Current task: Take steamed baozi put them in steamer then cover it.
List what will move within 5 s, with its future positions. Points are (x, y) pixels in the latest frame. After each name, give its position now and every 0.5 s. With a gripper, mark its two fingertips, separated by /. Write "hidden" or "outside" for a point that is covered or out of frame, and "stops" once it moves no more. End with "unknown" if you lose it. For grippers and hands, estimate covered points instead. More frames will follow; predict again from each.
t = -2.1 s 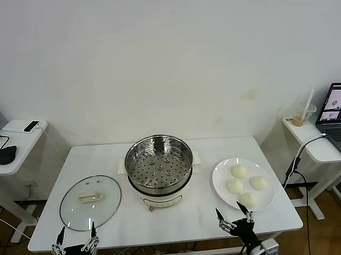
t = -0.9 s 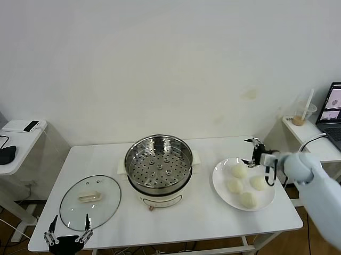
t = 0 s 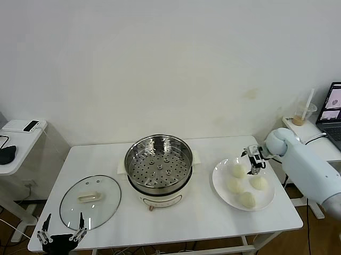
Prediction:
white baozi: (239, 171) (238, 171) (238, 170) (234, 159) (229, 147) (203, 129) (169, 131) (154, 143) (154, 146) stops
robot's left gripper: (48, 208)/(79, 206) (47, 209)/(78, 207) (47, 209)/(79, 207) (49, 209)/(80, 207) (54, 208)/(84, 207) (51, 208)/(81, 207) (49, 209)/(79, 208) (45, 211)/(76, 210) (43, 211)/(74, 209) (42, 209)/(73, 207) (42, 201)/(73, 200)
robot's right gripper: (240, 153)/(245, 170) (236, 157)/(240, 174) (235, 159)/(237, 172) (237, 156)/(239, 168) (225, 134)/(228, 147) (187, 115)/(192, 129) (154, 125)/(163, 136) (143, 137)/(155, 145) (144, 141)/(157, 147) (144, 136)/(161, 145) (166, 122)/(179, 139)

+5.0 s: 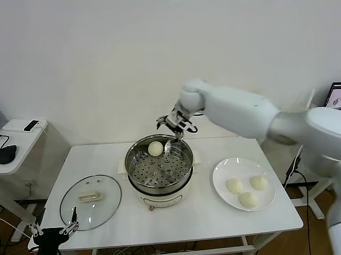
white baozi: (234, 186) (234, 186) (234, 186) (234, 186) (234, 186) (234, 186) (234, 185) (235, 181) (221, 164) (205, 145) (175, 143)
robot's left gripper: (43, 202)/(74, 200) (42, 197)/(73, 195) (42, 195)/(73, 193) (42, 196)/(73, 194) (43, 196)/(74, 194) (43, 196)/(73, 194) (43, 196)/(73, 194) (42, 195)/(73, 193) (42, 193)/(73, 191) (44, 190)/(75, 188) (39, 188)/(70, 187)
robot's right gripper: (163, 122)/(176, 138) (208, 134)/(217, 153) (228, 155)/(234, 175) (232, 169)/(237, 188) (230, 173)/(234, 191) (229, 173)/(233, 191) (231, 175)/(233, 189) (232, 171)/(235, 184) (226, 155)/(229, 169) (200, 130)/(203, 145) (164, 135)/(168, 149)

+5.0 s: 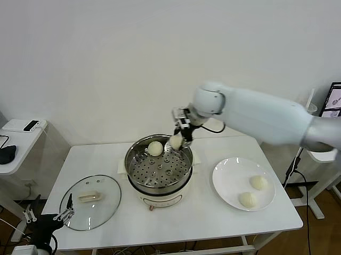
white baozi: (176, 142) (150, 154) (141, 160) stops
robot's left gripper: (39, 188)/(70, 187) (37, 187)/(69, 185) (36, 185)/(68, 183) (37, 184)/(69, 182) (41, 182)/(72, 181) (44, 184)/(75, 183) (48, 187)/(78, 187) (46, 187)/(76, 187) stops
robot's right gripper: (166, 134)/(170, 148) (141, 146)/(145, 160) (135, 152)/(138, 166) (134, 147)/(139, 165) (156, 132)/(163, 150) (204, 137)/(212, 156) (237, 164)/(246, 184) (245, 182)/(253, 202) (243, 186)/(250, 206) (245, 189)/(250, 205) (246, 187)/(250, 201)

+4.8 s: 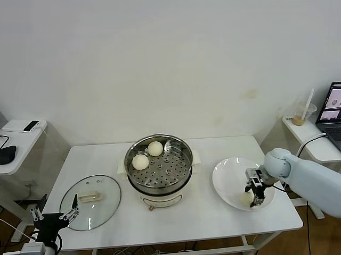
white baozi: (247, 199) (246, 185) (229, 150) (189, 135) (169, 156) (156, 171) (154, 175) stops
robot's left gripper: (45, 187)/(76, 187) (46, 186)/(76, 186) (45, 184)/(76, 184) (39, 187)/(70, 186) (32, 188)/(64, 186) (31, 188)/(64, 186) (32, 188)/(64, 186) (33, 186)/(65, 184) (41, 181)/(72, 181) (47, 180)/(77, 180) (48, 182)/(77, 183)
robot's right gripper: (245, 190)/(250, 204) (241, 172)/(246, 186) (221, 135)/(225, 149) (178, 127)/(184, 141) (152, 152)/(162, 163) (145, 165)/(157, 175) (142, 168)/(158, 177) (144, 151)/(161, 164) (180, 133)/(191, 152) (235, 146)/(241, 165) (259, 164)/(263, 183)

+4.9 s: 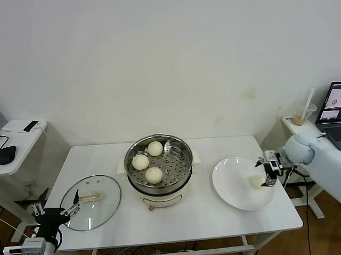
white baozi: (259, 183) (258, 182) (258, 182) (252, 178) (226, 159) (200, 141) (173, 150) (169, 158) (170, 160) stops
robot's right gripper: (256, 163)/(260, 182) (260, 168)/(262, 186) (256, 170)/(258, 185) (257, 170)/(259, 183) (242, 145)/(244, 158) (201, 126)/(202, 140) (167, 141)/(168, 156) (166, 148)/(166, 162) (168, 149)/(168, 163) (169, 143)/(168, 161) (172, 131)/(170, 151)

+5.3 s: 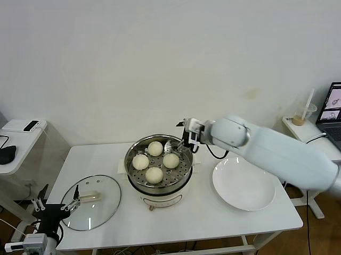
glass lid with cream handle: (91, 203) (91, 203) (91, 203) (91, 203) (91, 203) (91, 203) (91, 203) (85, 199) (78, 194) (85, 184) (103, 171)
robot's left gripper: (47, 177)/(77, 178) (49, 180)/(79, 180) (51, 185)/(74, 195) (74, 190)/(83, 205) (82, 182)/(87, 196) (84, 177)/(88, 191) (85, 169)/(90, 182) (86, 171)/(89, 177) (78, 170)/(79, 171) (58, 157)/(58, 159) (76, 136)/(77, 138)
robot's right gripper: (175, 121)/(169, 142) (196, 108)/(180, 125) (256, 131)/(233, 137) (295, 161)/(268, 163) (313, 175)/(283, 175) (322, 184)/(290, 183) (324, 189)/(291, 187) (322, 188)/(290, 186) (316, 185)/(285, 184) (304, 181)/(275, 182) (291, 179)/(264, 182)

